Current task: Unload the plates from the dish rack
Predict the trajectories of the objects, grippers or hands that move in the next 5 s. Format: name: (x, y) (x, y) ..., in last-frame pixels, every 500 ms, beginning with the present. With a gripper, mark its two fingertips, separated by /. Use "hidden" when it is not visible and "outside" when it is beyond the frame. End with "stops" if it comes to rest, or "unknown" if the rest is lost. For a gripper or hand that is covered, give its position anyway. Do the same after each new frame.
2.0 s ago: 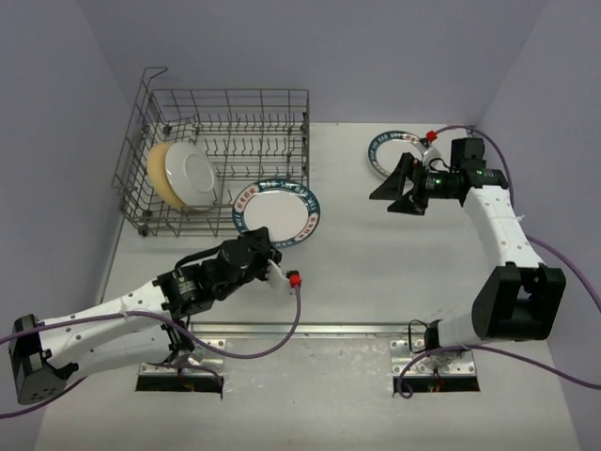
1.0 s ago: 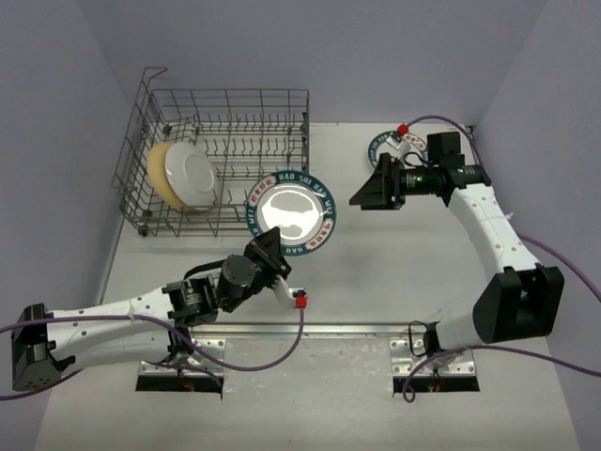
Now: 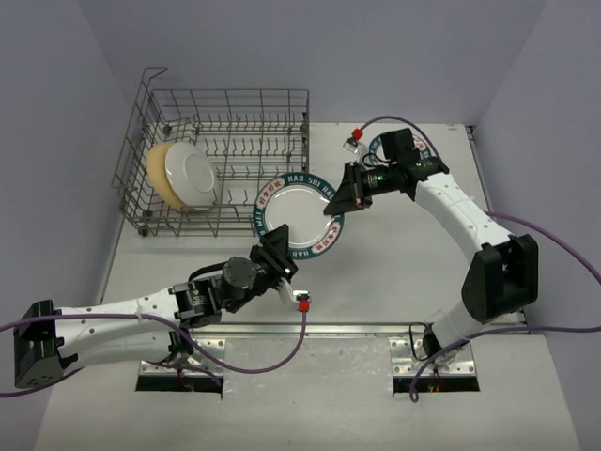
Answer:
white plate with lettered green rim: (299, 216) (363, 166) (406, 151) (403, 153) stops
robot's left gripper: (288, 226)/(285, 233) (282, 194)/(282, 220) (251, 118)/(285, 153) (194, 143)/(235, 163) (193, 152)/(233, 170) (179, 149)/(221, 161) (169, 173)/(198, 167) (171, 166)/(198, 161) (164, 168)/(192, 162) (181, 171)/(198, 168) (197, 174)/(202, 173)
robot's right gripper: (325, 212)/(325, 212) (402, 164)/(402, 164) (428, 163)/(428, 163) (429, 158)/(429, 158) (410, 149)/(428, 166) (415, 147)/(443, 157) (407, 151)/(435, 158) (396, 174)/(423, 180) (395, 173)/(420, 179) stops

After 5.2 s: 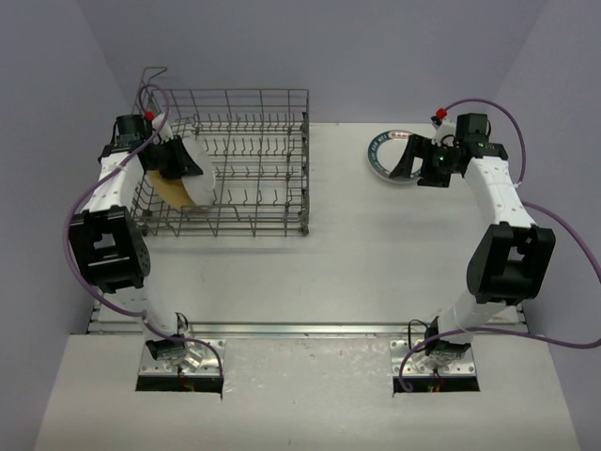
white plate with green and red rings: (197, 172) (203, 144) (271, 182) (260, 228) (279, 246) (288, 250) (297, 242) (353, 186) (403, 155) stops
robot's left gripper: (200, 172)/(202, 172) (194, 129)/(195, 129) (255, 204)/(255, 206) (248, 243)/(248, 244) (266, 253)/(265, 254) (272, 253)/(271, 253) (280, 240)/(269, 252) (273, 225)/(264, 241) (230, 123)/(256, 159) (219, 145)/(254, 172) (204, 145)/(242, 167)
robot's right gripper: (392, 175)/(416, 182) (392, 170)/(416, 177) (380, 185)/(395, 194) (371, 198)/(374, 209) (330, 225)/(339, 228) (312, 237)/(317, 237) (315, 236)/(315, 236) (385, 175)/(385, 175) (429, 160)/(429, 160) (427, 153)/(431, 157) (408, 142)/(435, 151)

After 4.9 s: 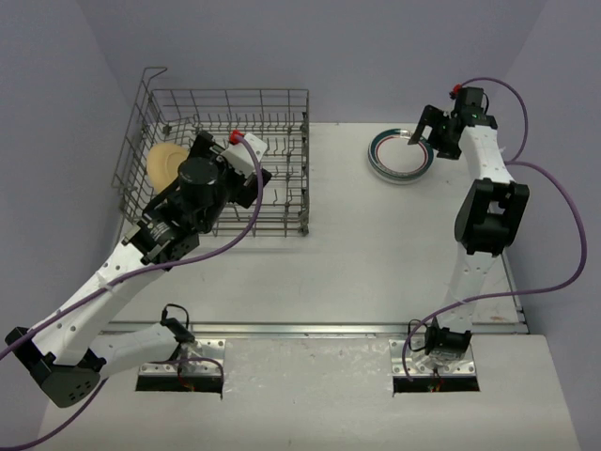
yellow plate: (175, 175) (175, 175) (175, 175) (175, 175) (175, 175) (178, 174) (182, 172) (183, 169) (182, 151) (223, 132) (264, 217)
robot's left gripper: (213, 146)/(249, 171) (155, 140)/(195, 144) (134, 159)/(167, 154) (137, 158)/(168, 154) (139, 160)/(169, 157) (162, 163)/(181, 161) (179, 172)/(187, 170) (188, 170)/(190, 170) (181, 142)/(183, 142) (225, 148)/(228, 151) (252, 235)/(251, 237)
robot's right gripper: (411, 142)/(436, 153) (414, 145)/(444, 152) (406, 162)/(435, 166) (402, 169)/(430, 173) (400, 171)/(428, 175) (400, 171)/(428, 175) (399, 171)/(426, 175) (398, 173)/(425, 177) (398, 172)/(425, 177) (392, 166)/(417, 173) (372, 175)/(387, 187)

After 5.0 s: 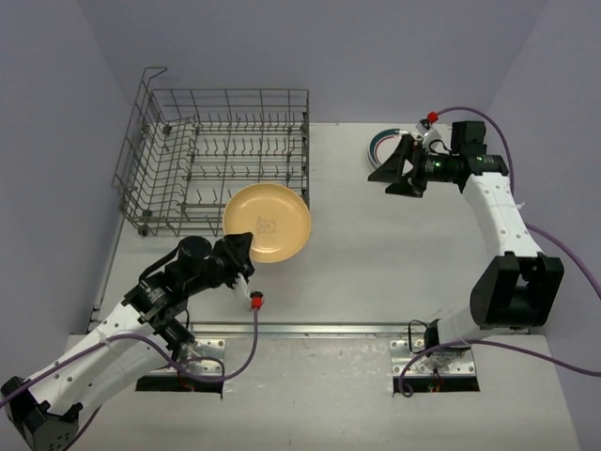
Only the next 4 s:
yellow plate: (267, 223) (279, 226) (284, 229) (350, 179) (397, 146) (406, 145) (403, 150) stops
robot's left gripper: (253, 236)/(252, 238) (264, 236)/(263, 237) (266, 238)/(265, 239) (262, 205)/(252, 225) (249, 85)/(280, 122) (248, 137)/(280, 162) (227, 137)/(262, 158) (204, 162)/(240, 179) (161, 187)/(200, 193)
robot's right gripper: (369, 178)/(383, 189) (317, 214)/(333, 211) (307, 224)/(309, 223) (361, 187)/(362, 187) (422, 159)/(423, 159) (421, 148)/(426, 152) (405, 148)/(430, 160) (409, 150)/(440, 154) (408, 215)/(441, 211)

